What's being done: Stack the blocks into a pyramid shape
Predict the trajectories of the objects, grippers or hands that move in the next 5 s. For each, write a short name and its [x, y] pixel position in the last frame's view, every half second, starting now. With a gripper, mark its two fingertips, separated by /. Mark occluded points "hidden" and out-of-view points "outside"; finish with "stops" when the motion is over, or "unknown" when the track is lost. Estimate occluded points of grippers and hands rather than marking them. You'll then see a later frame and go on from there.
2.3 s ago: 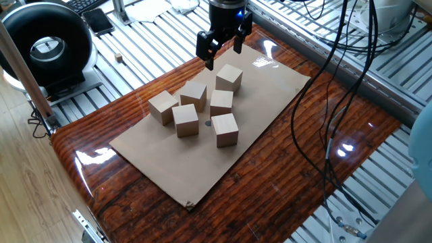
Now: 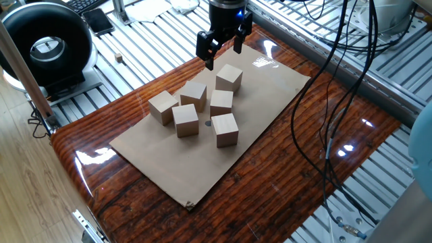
gripper: [211, 68]/[236, 54] [211, 68]/[236, 54] [211, 68]/[236, 54] [219, 63]/[220, 62] [214, 59]/[215, 59] [215, 73]/[217, 72] [215, 77]/[218, 73] [213, 80]/[213, 80] [218, 95]/[218, 94] [225, 98]/[225, 98] [226, 100]/[226, 100]

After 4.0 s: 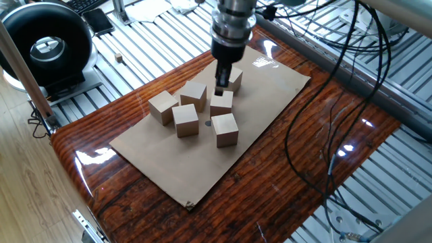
gripper: [218, 94]/[218, 94] [225, 98]/[225, 98] [226, 100]/[226, 99] [223, 106]/[223, 105] [221, 107]/[221, 106] [221, 105]/[221, 105] [221, 106]/[221, 105] [221, 106]/[221, 105] [225, 107]/[225, 107] [225, 110]/[225, 110] [221, 112]/[221, 111]

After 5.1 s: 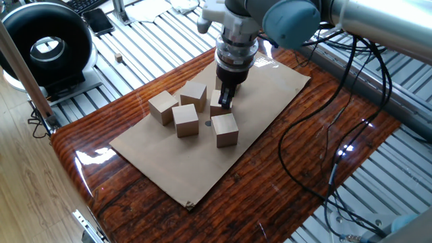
wooden cube: [221, 105] [221, 105] [221, 104] [221, 103] [221, 103] [221, 103] [219, 91] stops
gripper: [223, 111]/[223, 111] [220, 111]/[220, 111] [218, 110]/[218, 109] [220, 110]/[220, 110] [226, 108]/[226, 108] [224, 104]/[224, 104] [218, 93]/[219, 93] [216, 99]/[216, 99] [208, 108]/[208, 108] [193, 102]/[193, 102] [178, 84]/[178, 84]

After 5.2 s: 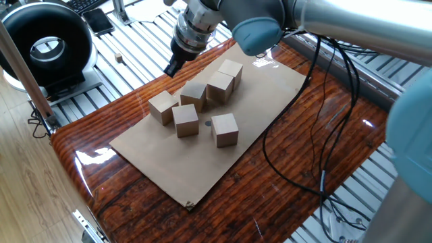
wooden cube: [194, 97] [194, 97] [194, 97] [194, 97] [199, 98] [209, 100] [211, 100] stops
gripper: [171, 76]/[172, 76] [175, 85]/[175, 85] [181, 92]/[182, 92] [185, 94]/[185, 94] [190, 95]/[191, 94] [195, 96]/[195, 95] [196, 99]/[198, 96] [192, 92]/[193, 92] [192, 98]/[193, 98] [196, 105]/[197, 105] [201, 105]/[201, 105]

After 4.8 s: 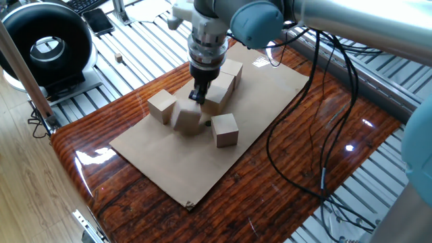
wooden cube: [186, 116] [179, 125] [177, 129] stops
gripper: [199, 106]/[199, 106] [202, 106]/[202, 105] [197, 115]/[205, 100] [208, 121]/[210, 101] [219, 133]/[215, 111] [220, 139]/[216, 118] [219, 141]/[216, 119] [221, 141]/[217, 119] [221, 140]/[217, 118] [220, 135]/[218, 121] [219, 133]/[219, 128]

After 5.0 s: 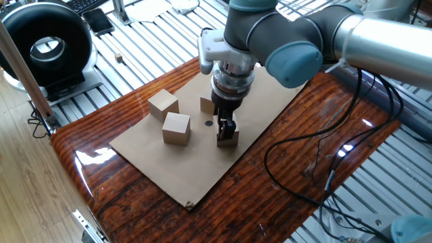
wooden cube: [226, 130] [226, 130] [227, 122] [229, 109] [229, 109] [215, 80] stops
gripper: [221, 139]/[217, 118] [220, 134]/[219, 123] [220, 132]/[220, 128] [222, 115]/[222, 113] [218, 97]/[218, 97] [212, 83]/[212, 83] [208, 76]/[208, 76] [209, 73]/[209, 72] [213, 75]/[213, 74] [213, 78]/[214, 76] [207, 84]/[215, 71]

